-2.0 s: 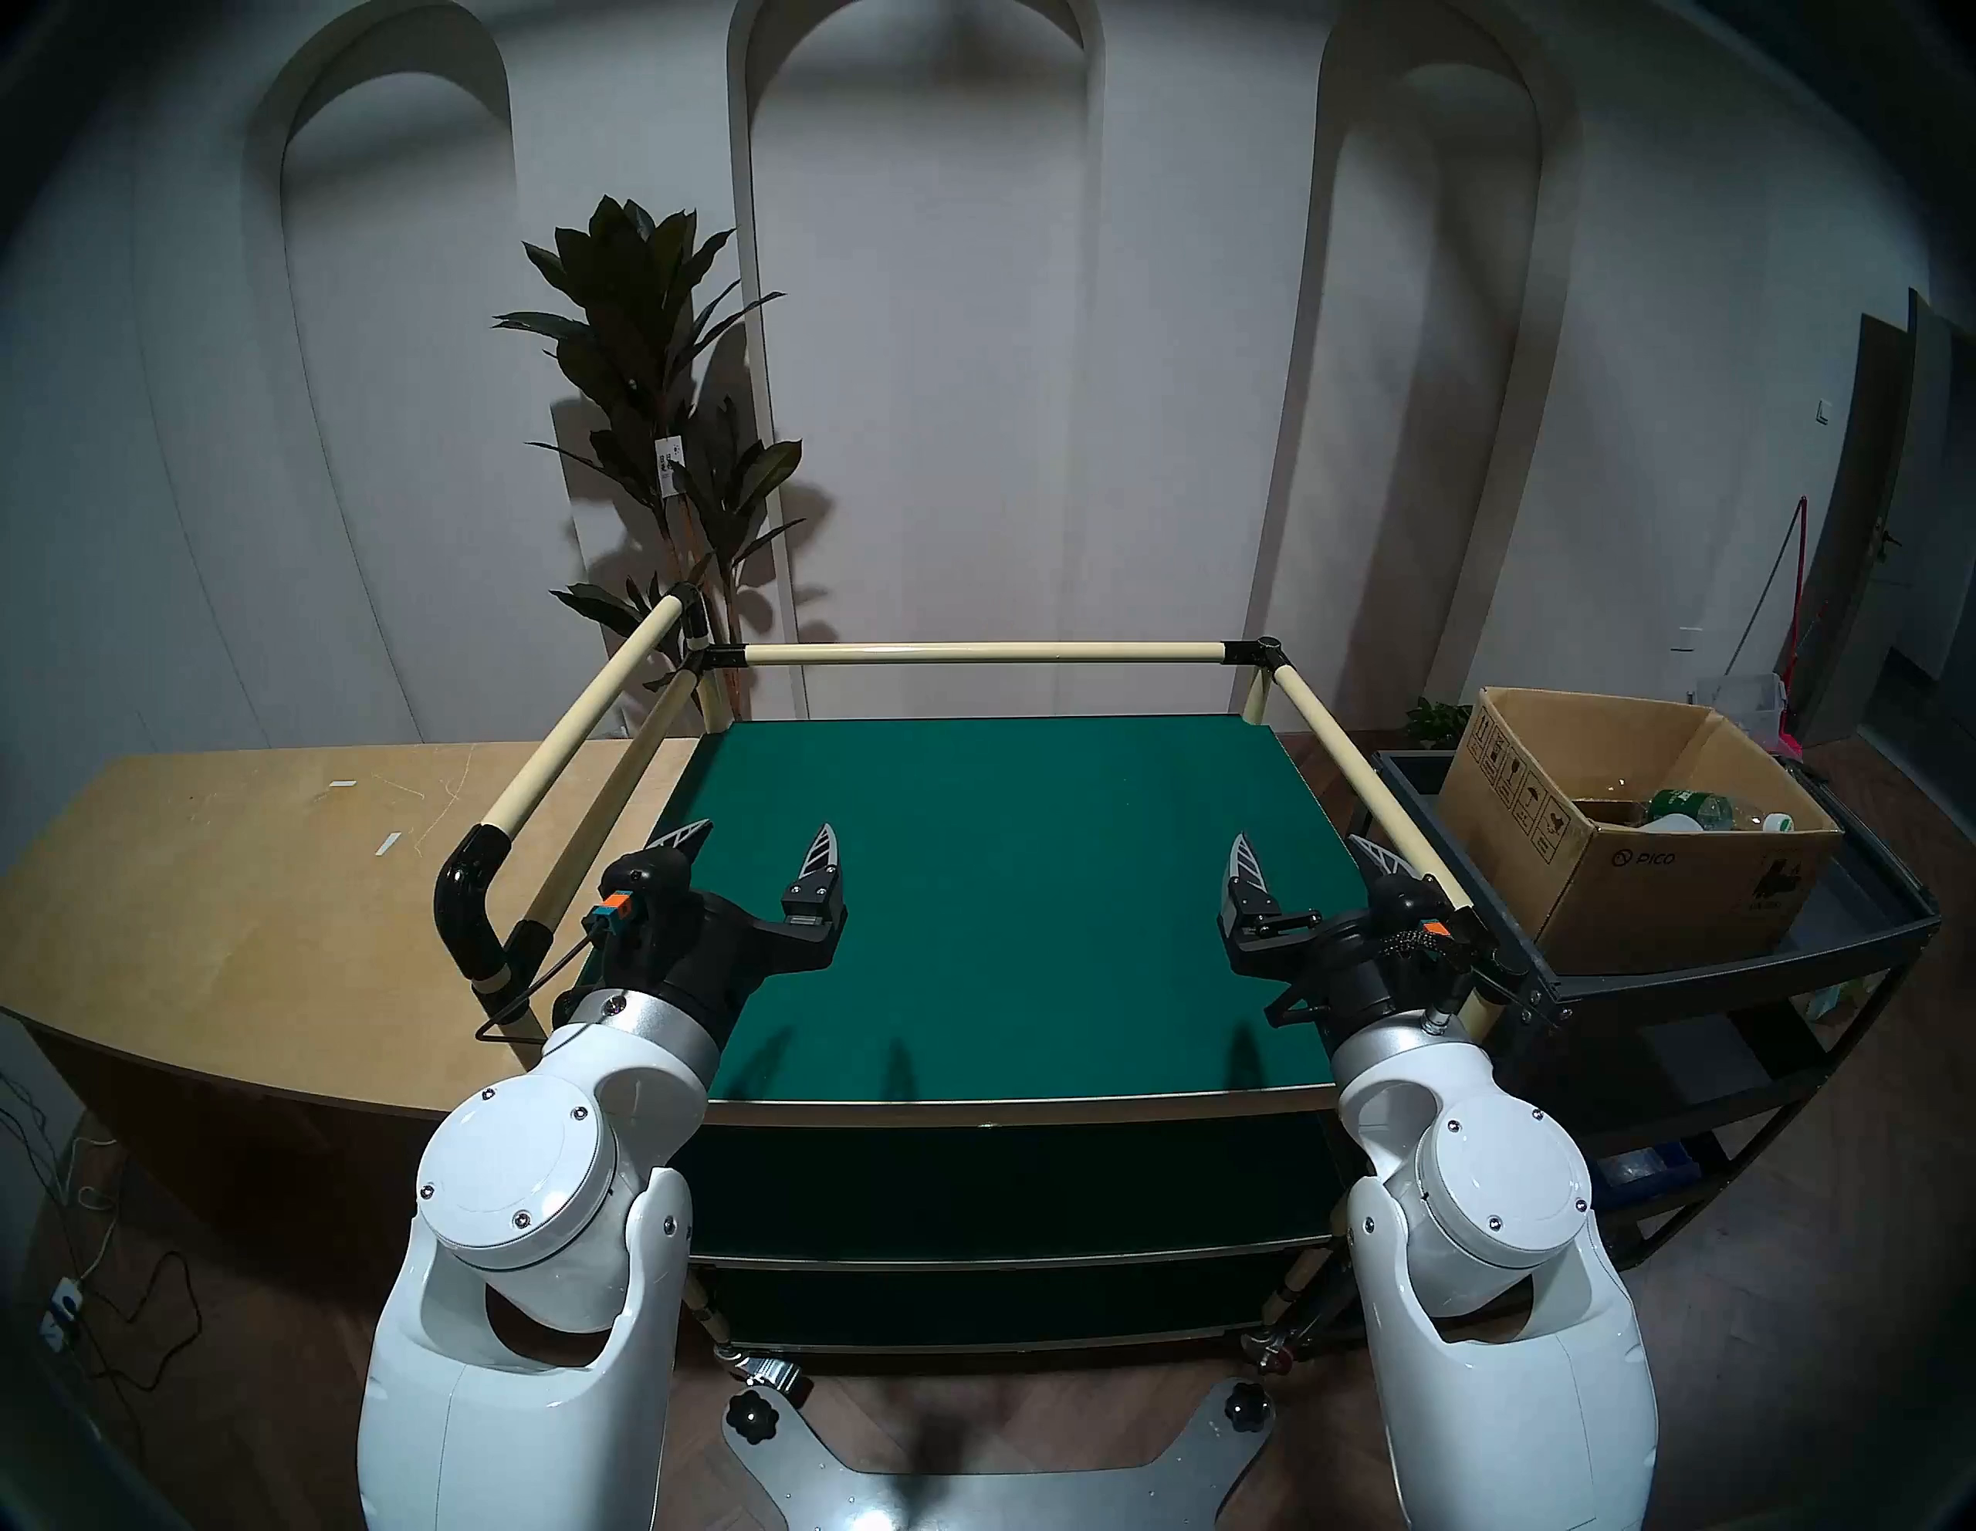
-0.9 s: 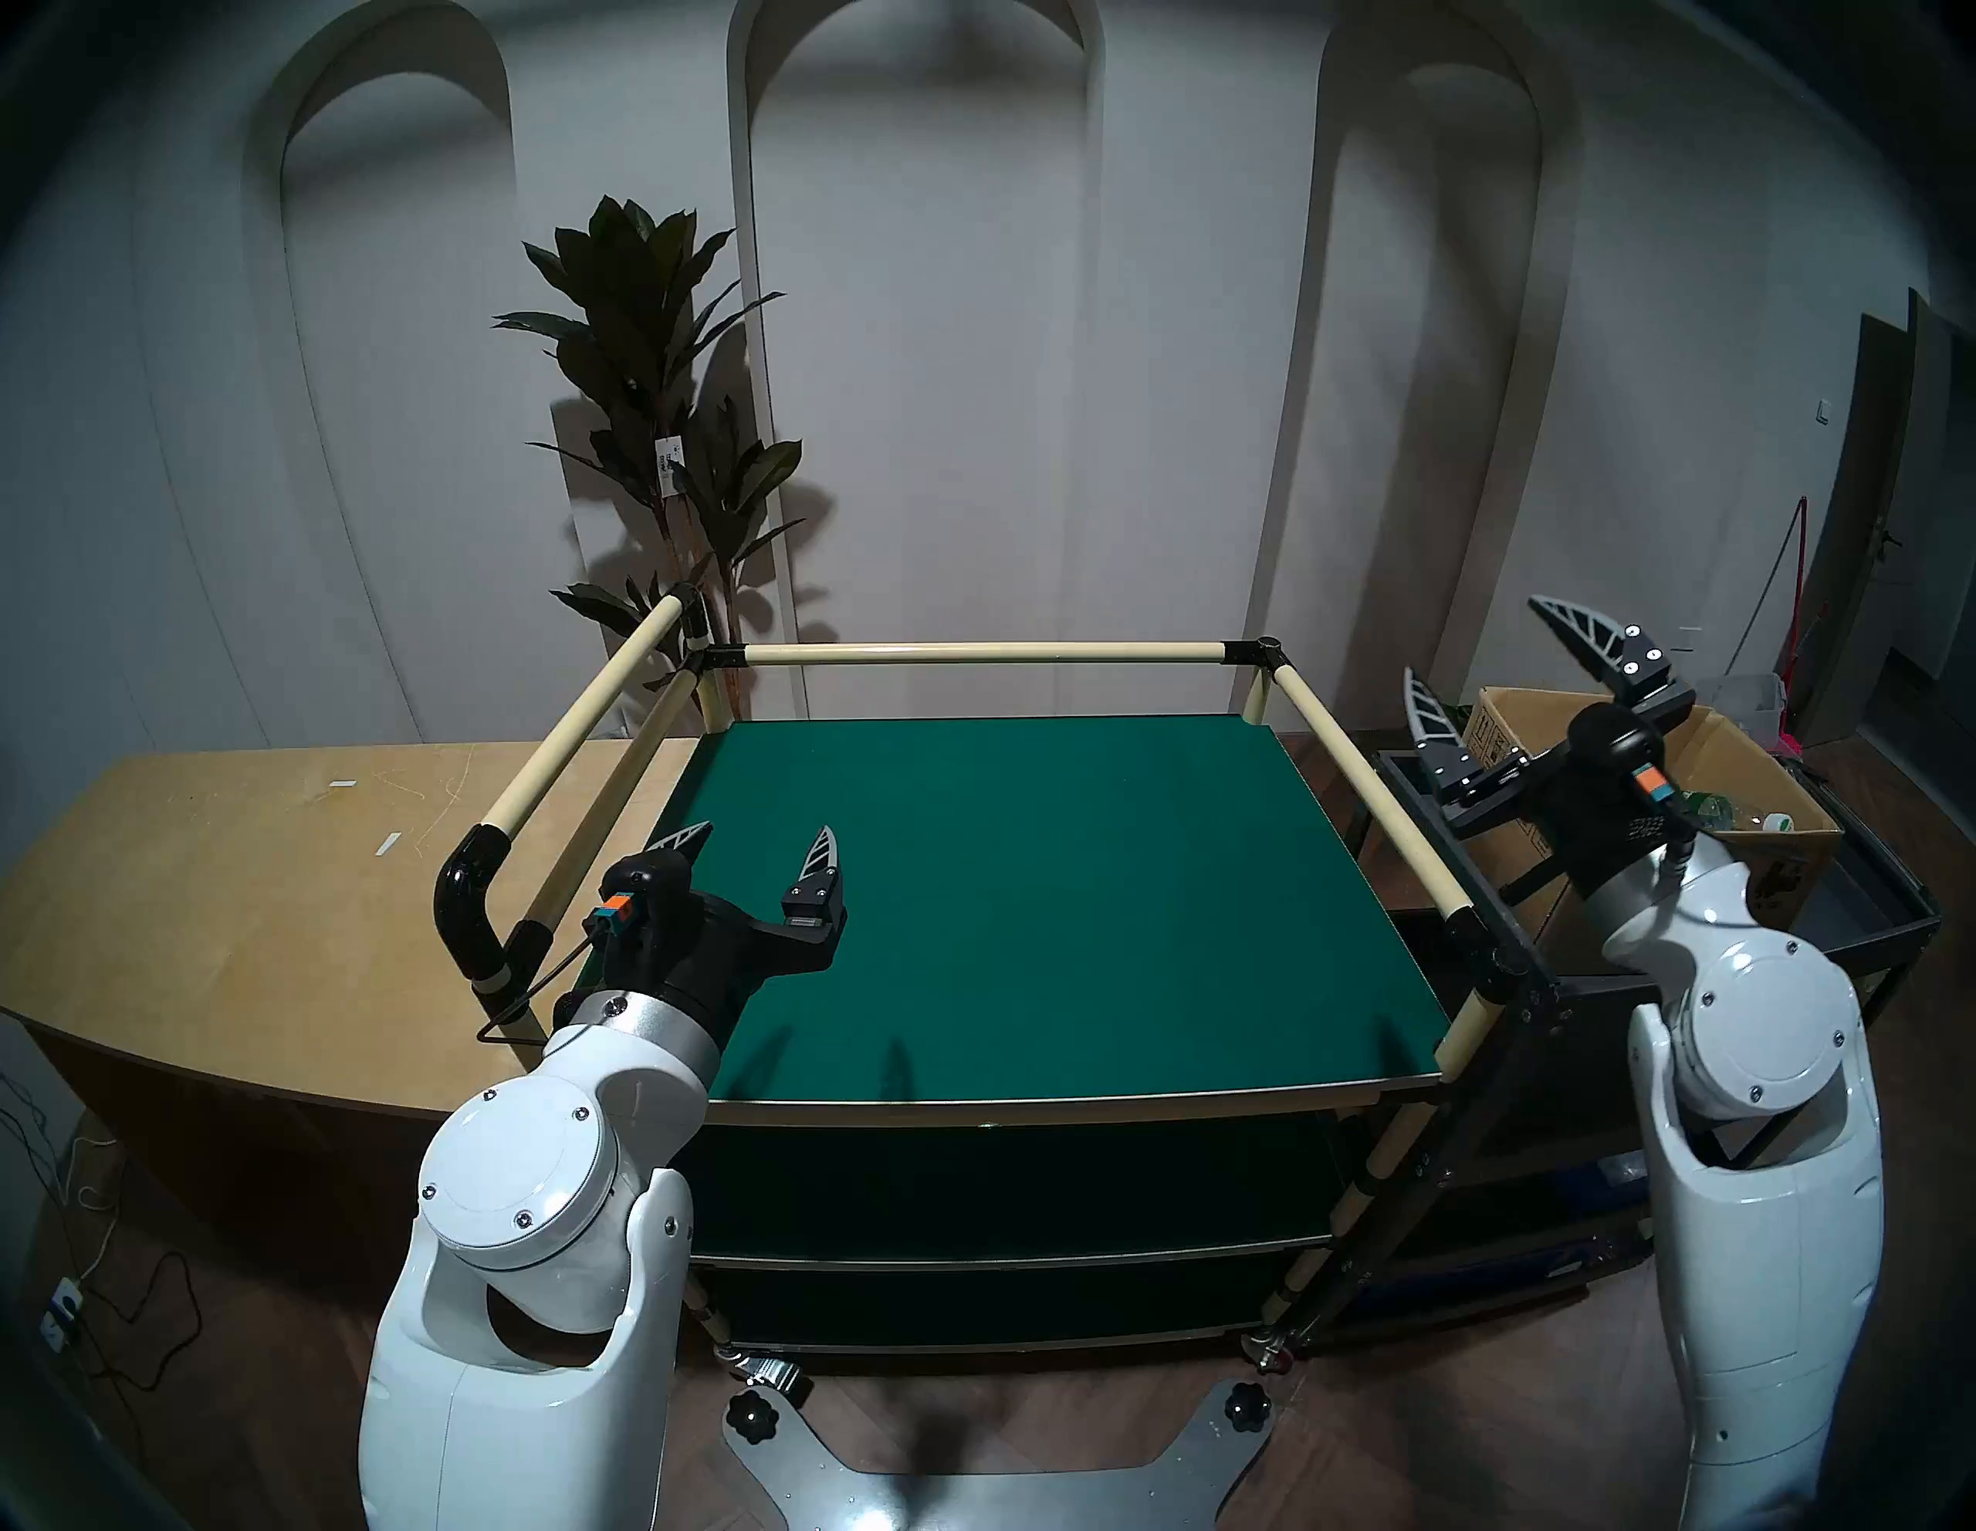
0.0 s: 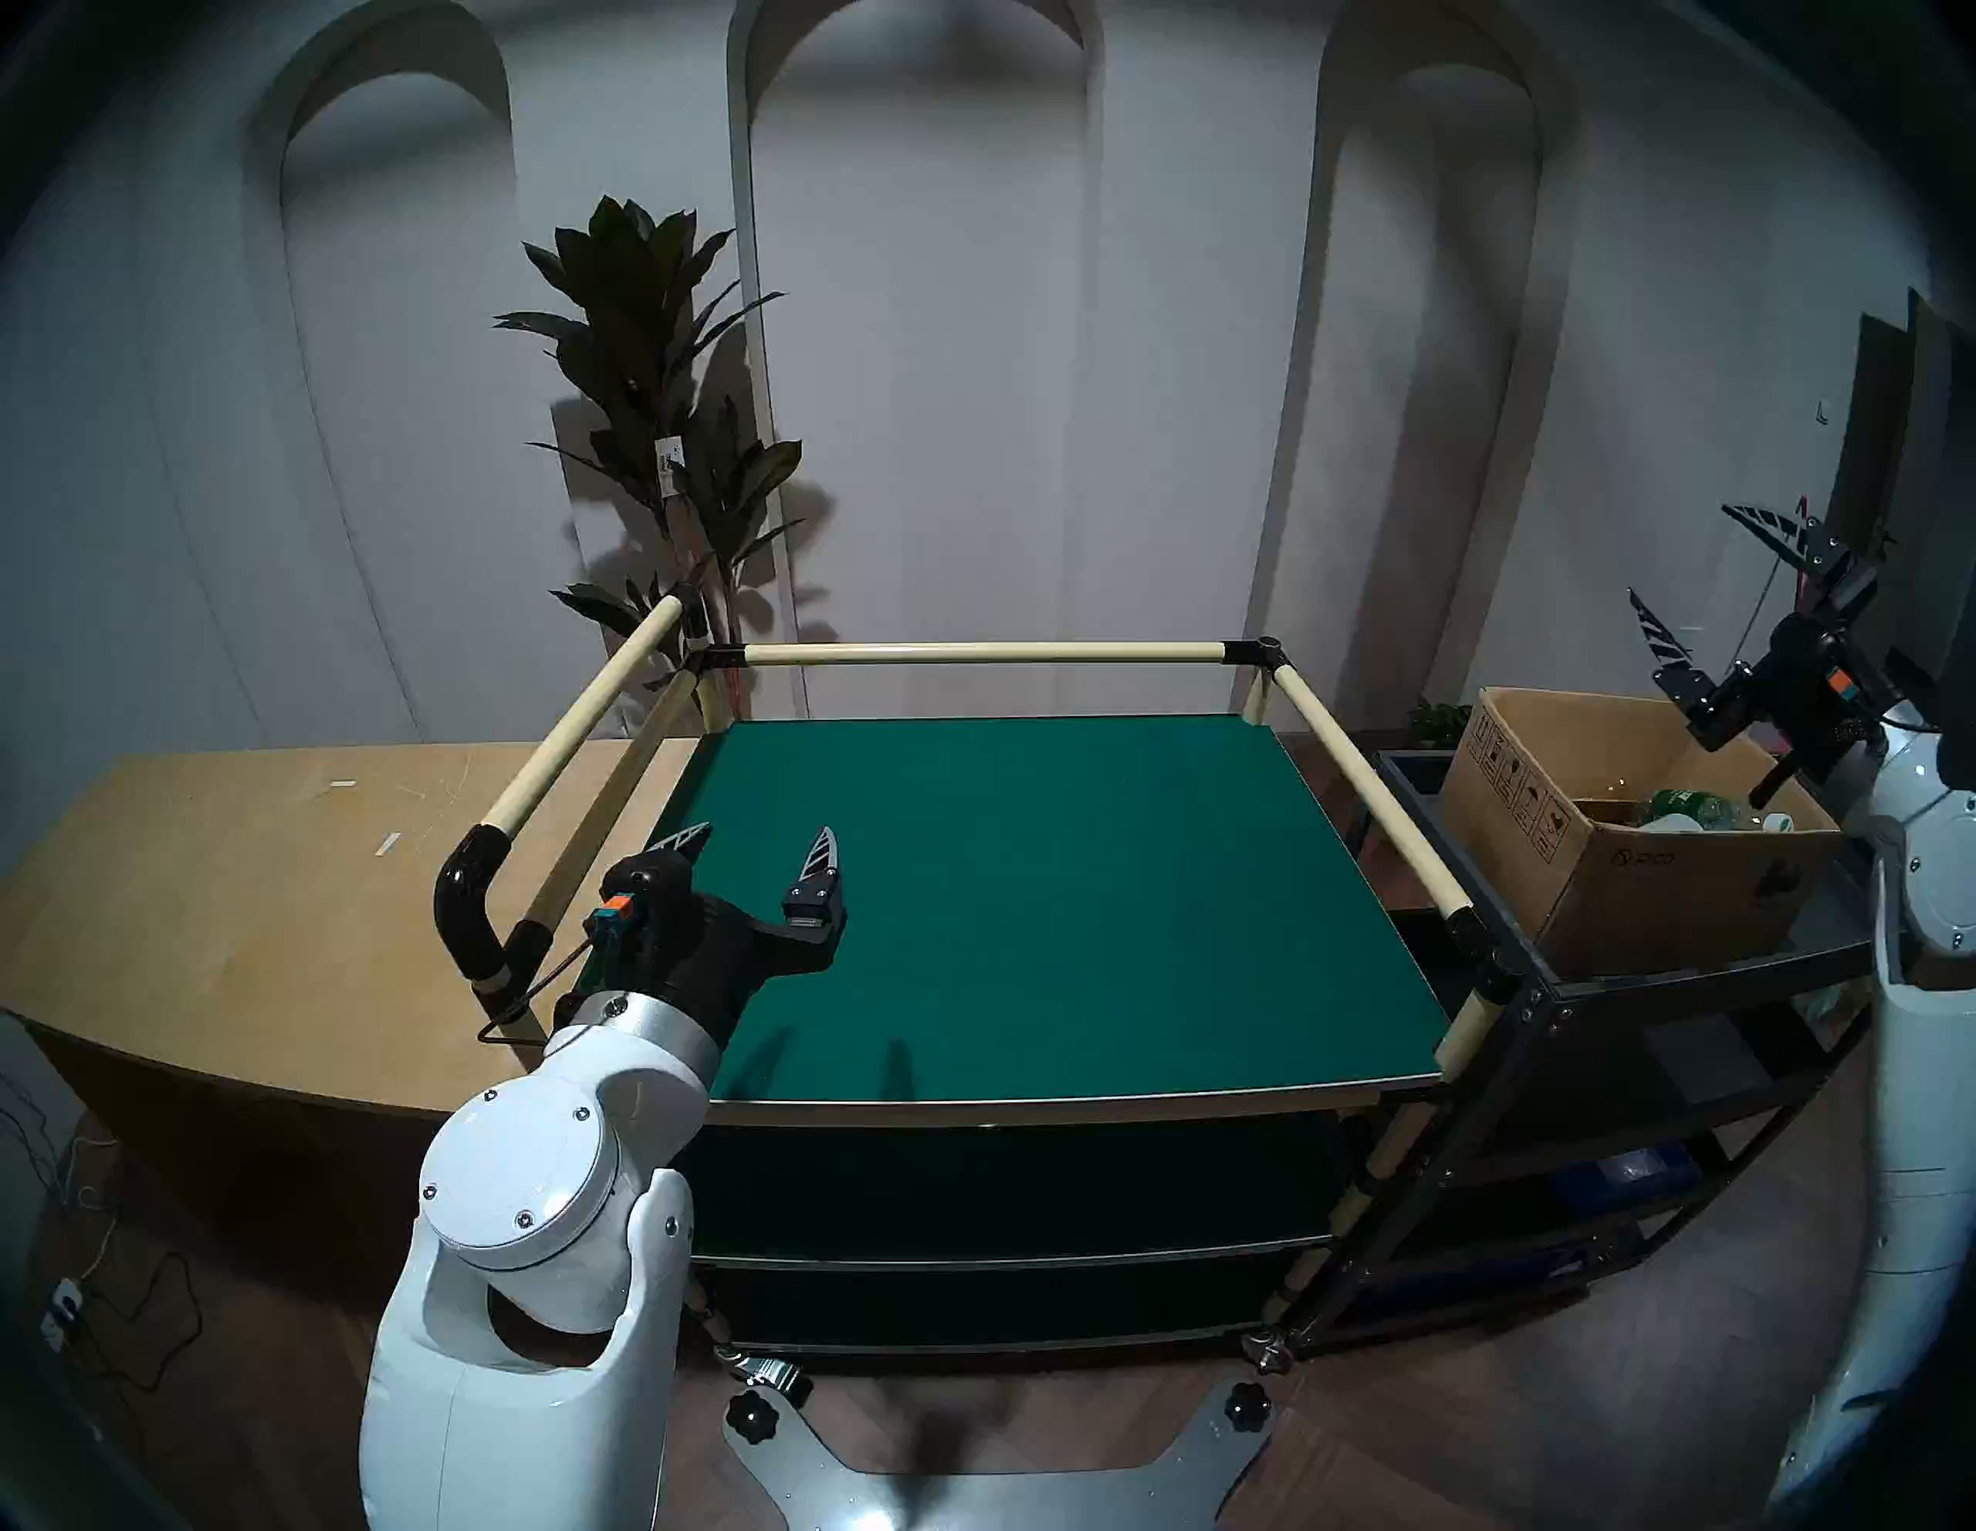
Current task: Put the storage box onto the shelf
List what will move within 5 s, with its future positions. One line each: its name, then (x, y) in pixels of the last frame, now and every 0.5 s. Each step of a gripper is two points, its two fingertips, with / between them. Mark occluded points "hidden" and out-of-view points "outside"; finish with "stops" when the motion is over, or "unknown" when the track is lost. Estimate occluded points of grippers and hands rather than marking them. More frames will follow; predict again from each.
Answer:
robot's right gripper: (1708, 502)/(1622, 589) (1745, 479)/(1695, 583) (1720, 566)/(1698, 675) (1692, 597)/(1699, 706) (1704, 579)/(1731, 689) (1705, 585)/(1740, 691) (1697, 638)/(1734, 736) (1704, 708)/(1743, 796) (1717, 789)/(1764, 866) (1702, 843)/(1752, 913) (1665, 875)/(1714, 941)

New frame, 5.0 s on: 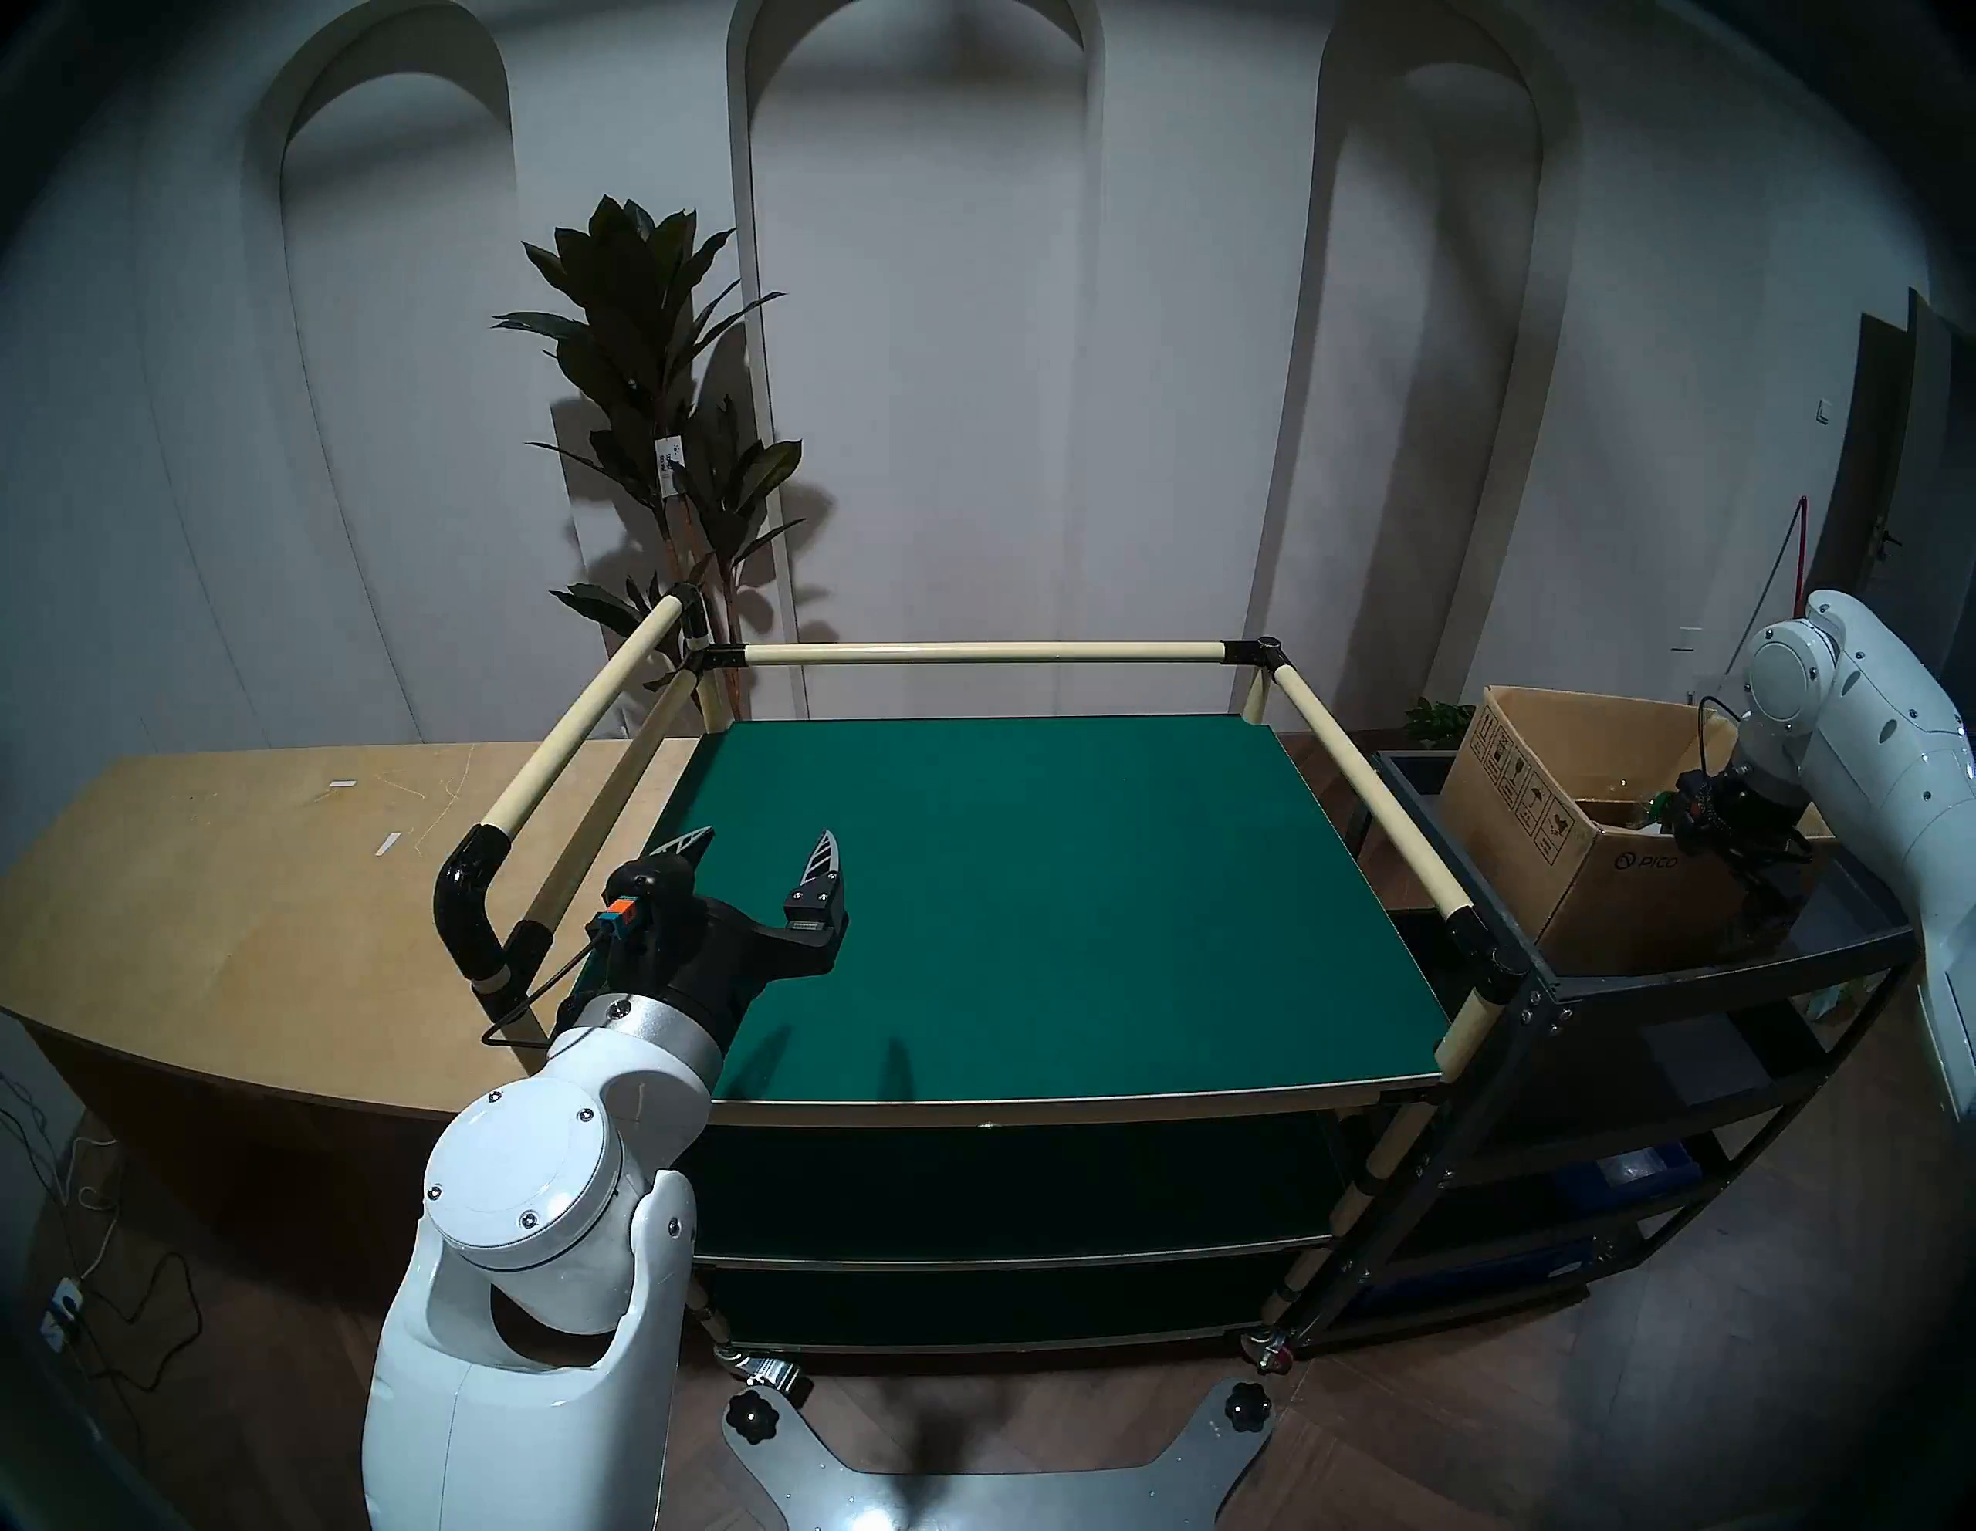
open cardboard box: (1630, 827) (1645, 836) (1665, 839) (1668, 803) (1666, 748) (1652, 667) (1592, 606) (1510, 598) (1454, 625) (1359, 655) (1281, 670)
robot's right gripper: (1665, 875)/(1715, 941) (1669, 882)/(1711, 948) (1710, 918)/(1721, 939) (1725, 890)/(1737, 910) (1722, 794)/(1732, 813) (1722, 717)/(1732, 736) (1653, 649)/(1666, 668) (1587, 652)/(1602, 671) (1540, 671)/(1557, 690) (1443, 712)/(1463, 731) (1372, 710)/(1391, 729)

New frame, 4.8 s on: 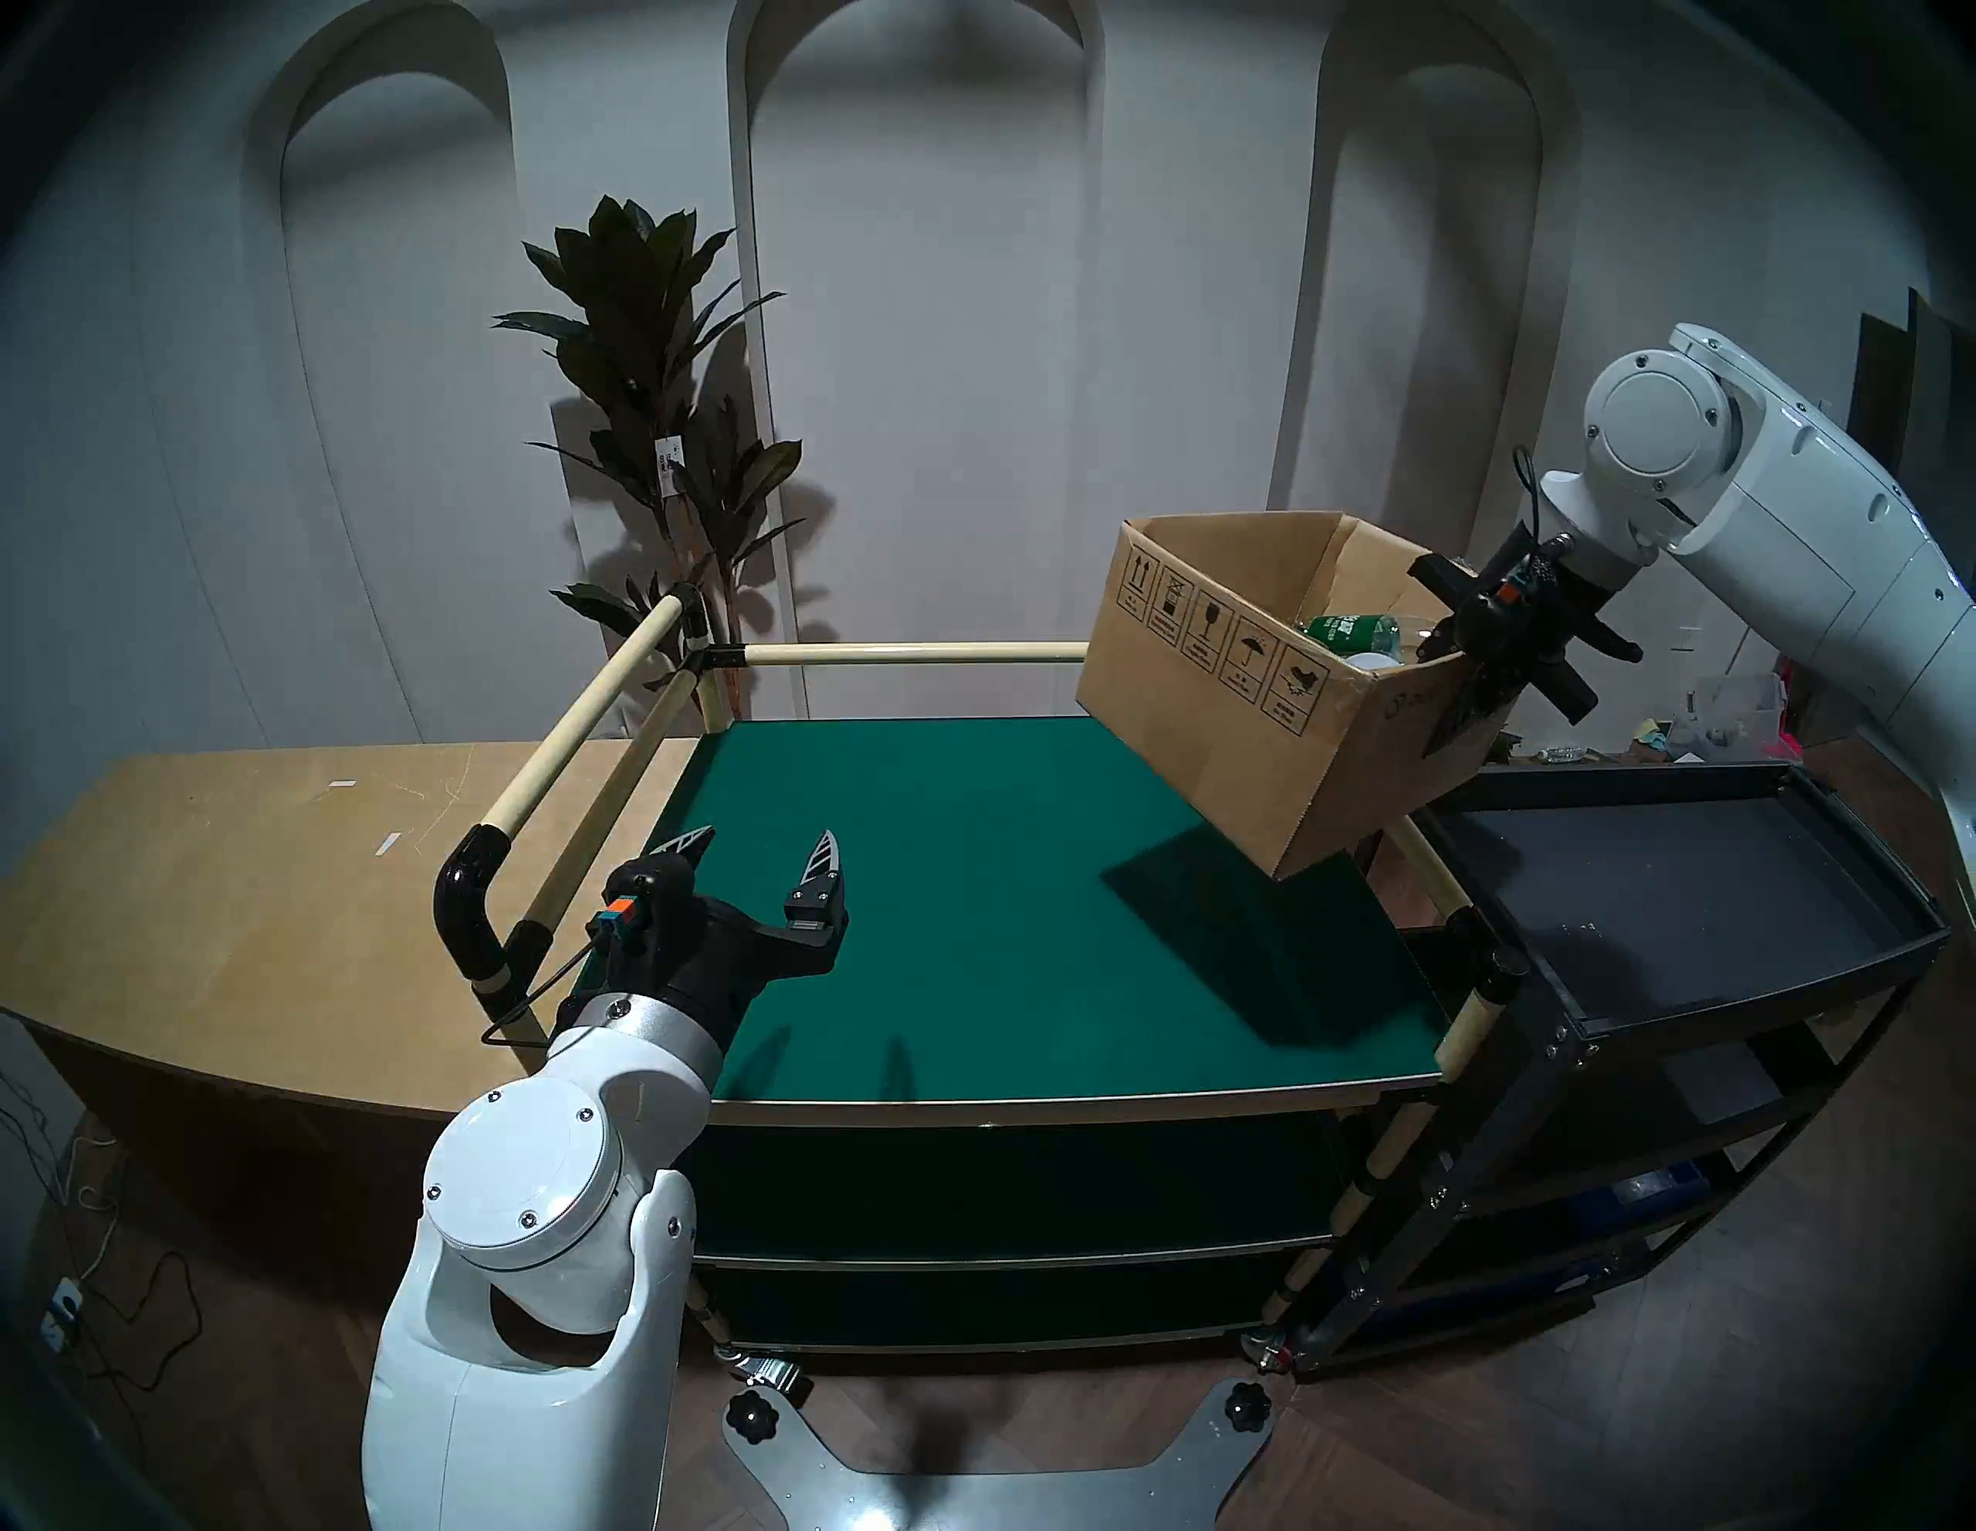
open cardboard box: (1297, 676) (1250, 657) (1247, 685) (1228, 706) (1211, 732) (1208, 724) (1189, 732) (1176, 761) (1179, 793) (1201, 818) (1194, 838)
robot's right gripper: (1396, 719)/(1415, 738) (1342, 705)/(1359, 723) (1320, 725)/(1335, 740) (1287, 740)/(1301, 755) (1246, 761)/(1258, 775) (1234, 754)/(1245, 767) (1187, 759)/(1196, 772) (1175, 784)/(1183, 795) (1178, 815)/(1186, 826) (1201, 840)/(1209, 851) (1193, 869)/(1201, 879)

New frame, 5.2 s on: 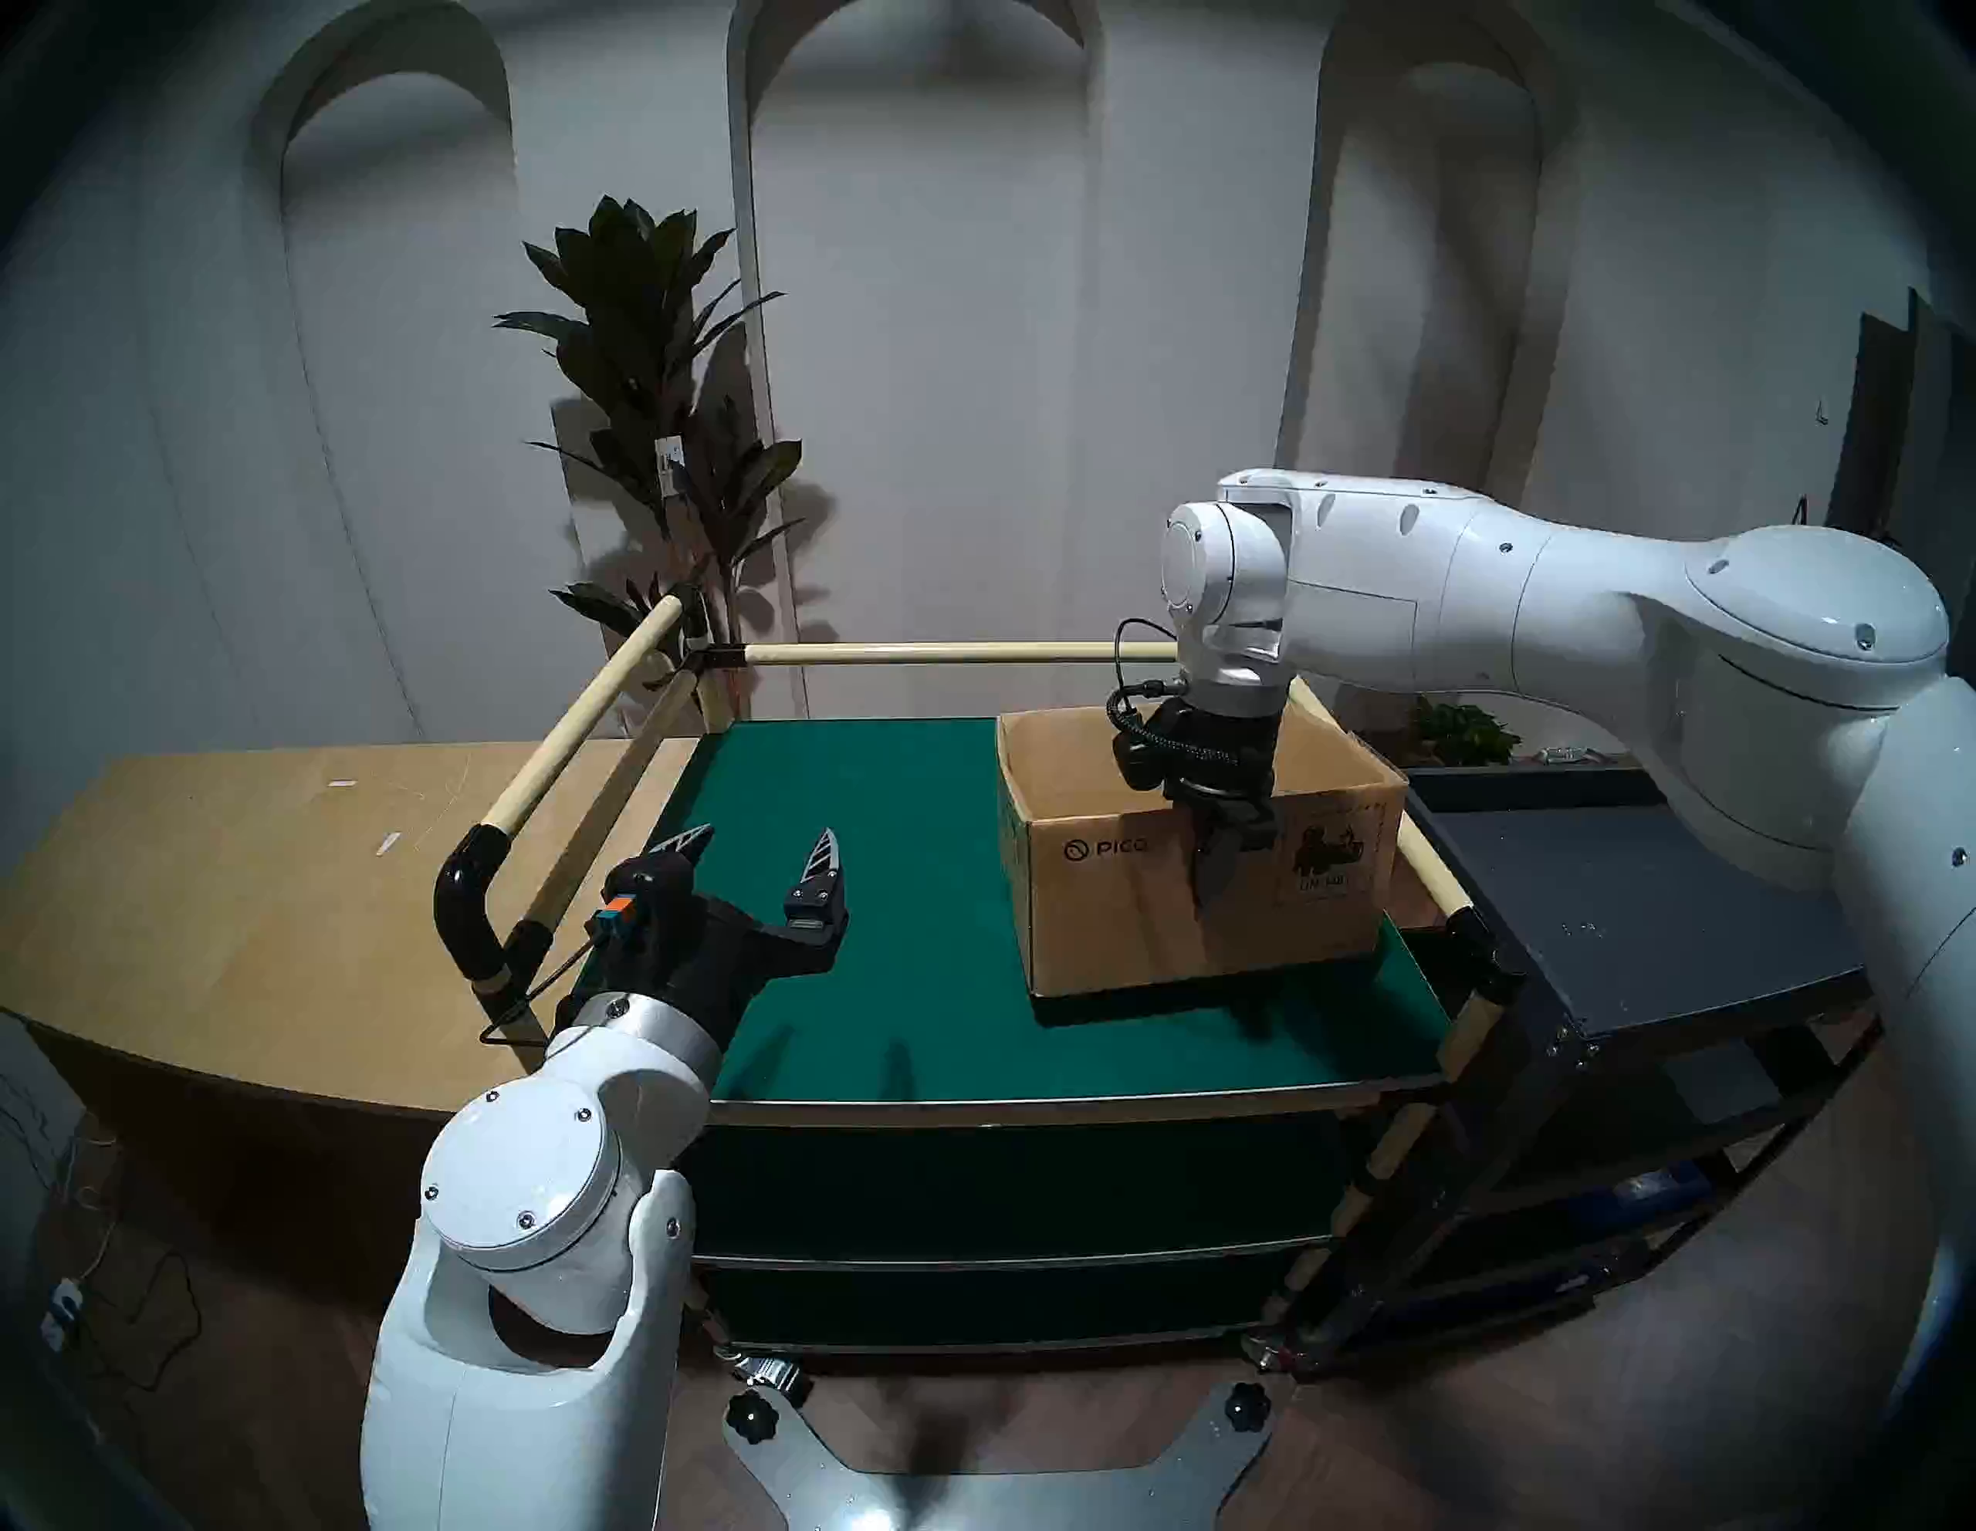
robot's right gripper: (1190, 884)/(1198, 895) (1192, 906)/(1198, 917) (1193, 917)/(1199, 929) (1197, 932)/(1204, 944) (1203, 950)/(1210, 964) (1201, 919)/(1234, 981) (1221, 868)/(1257, 932) (1251, 814)/(1291, 879) (1261, 778)/(1304, 849) (1237, 761)/(1282, 845) (1249, 789)/(1288, 886)

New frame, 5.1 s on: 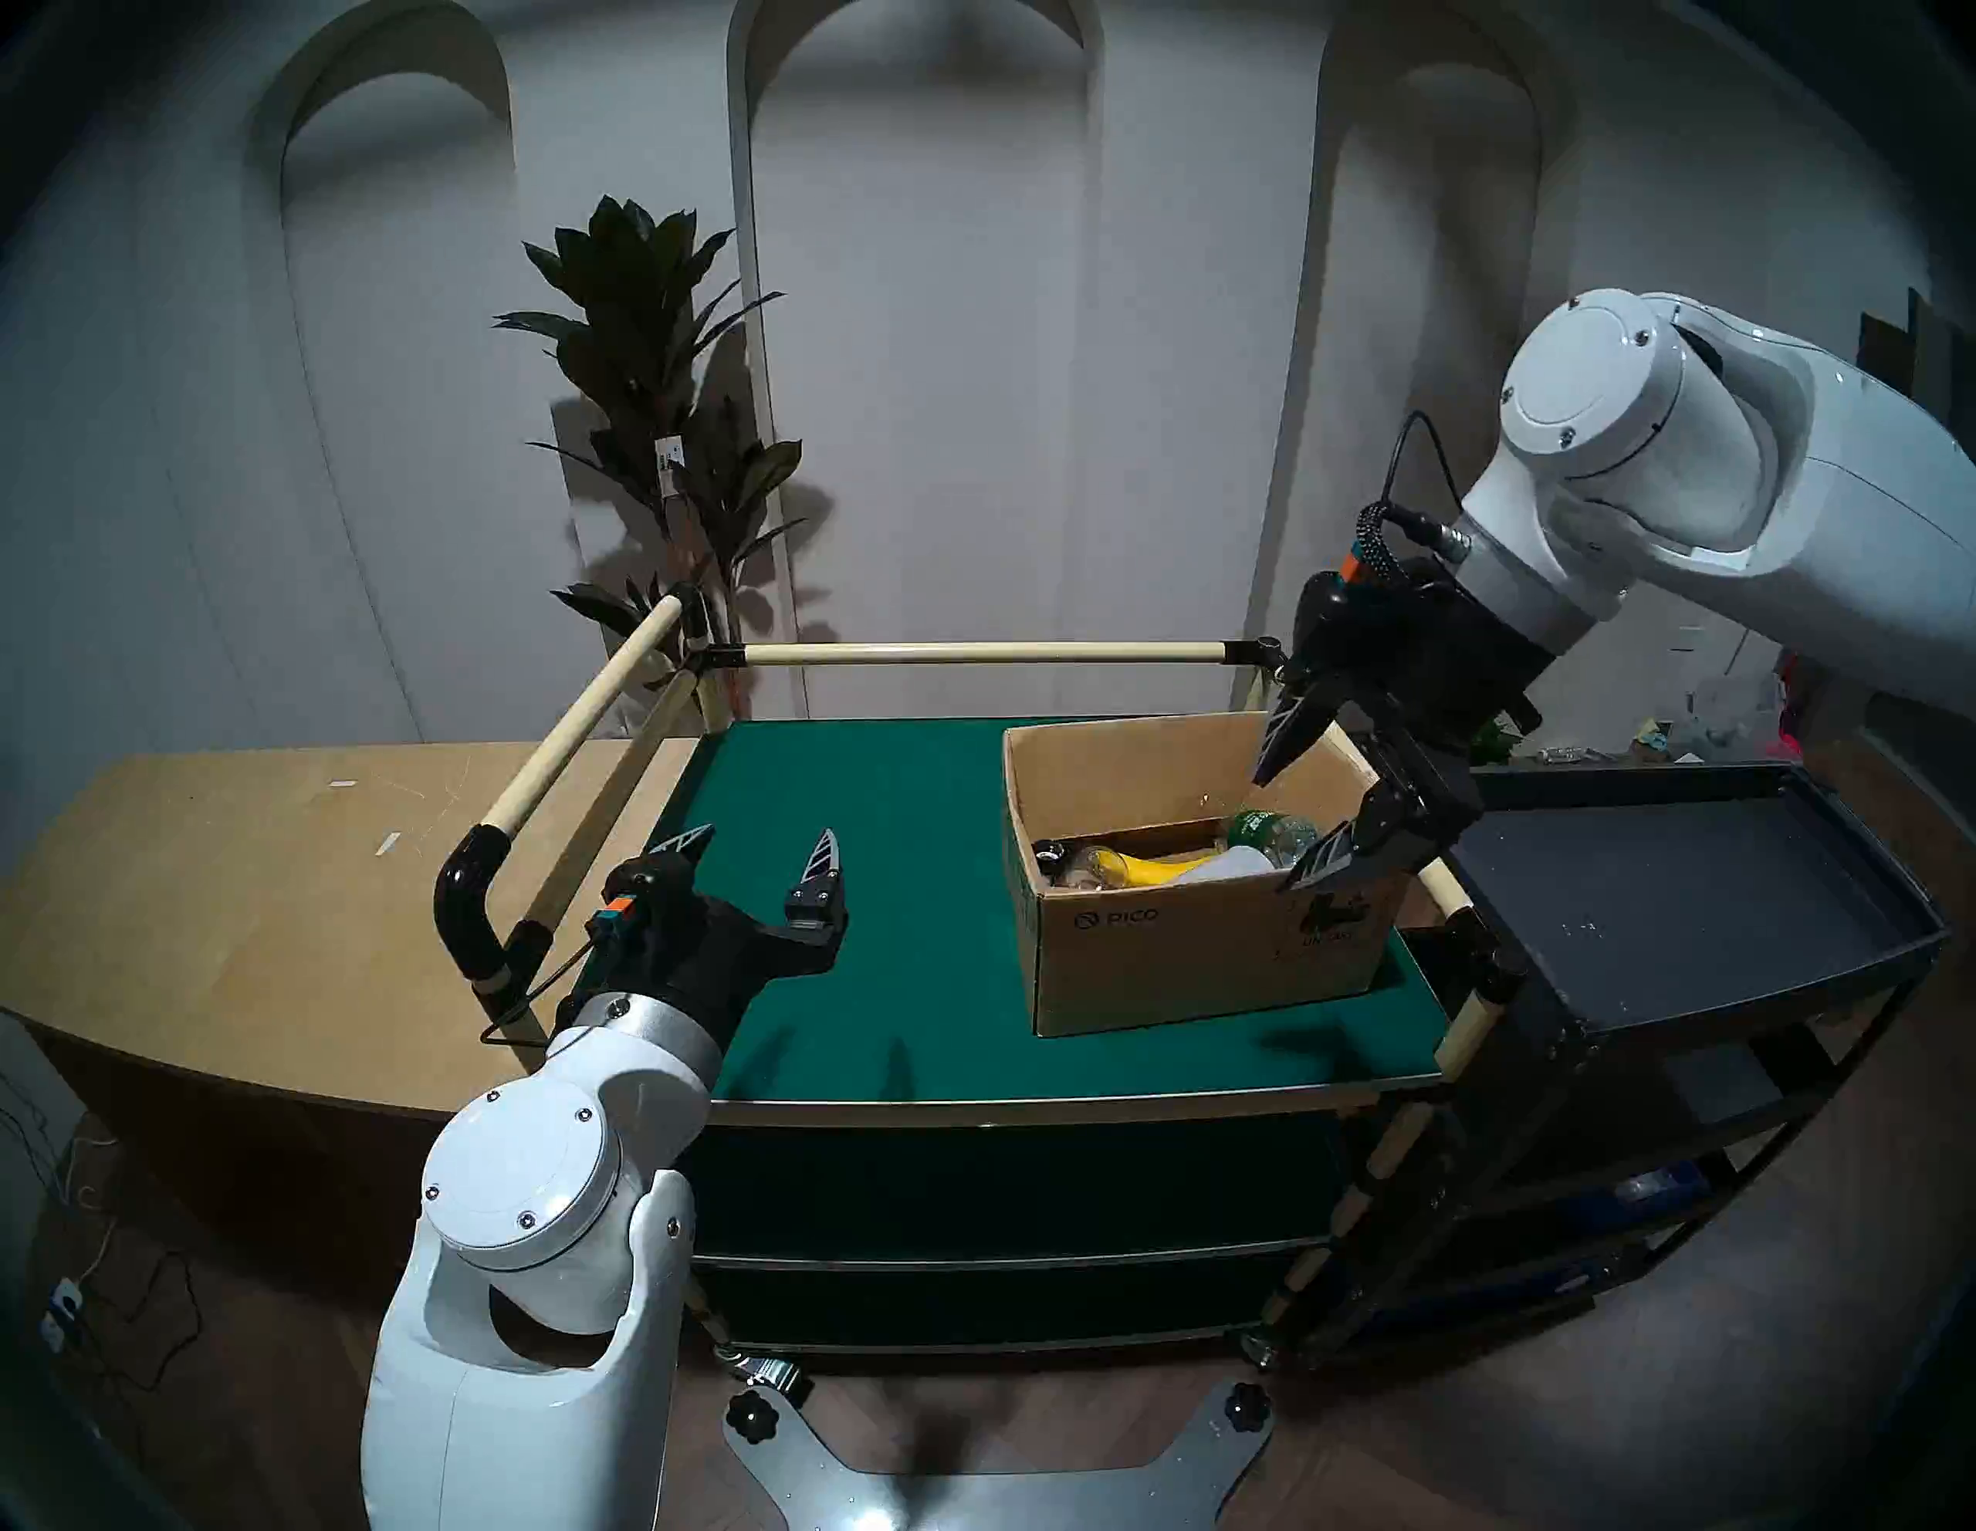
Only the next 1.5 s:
robot's right gripper: (1252, 787)/(1288, 888) (1253, 811)/(1279, 927) (1276, 814)/(1287, 927) (1311, 781)/(1306, 878)

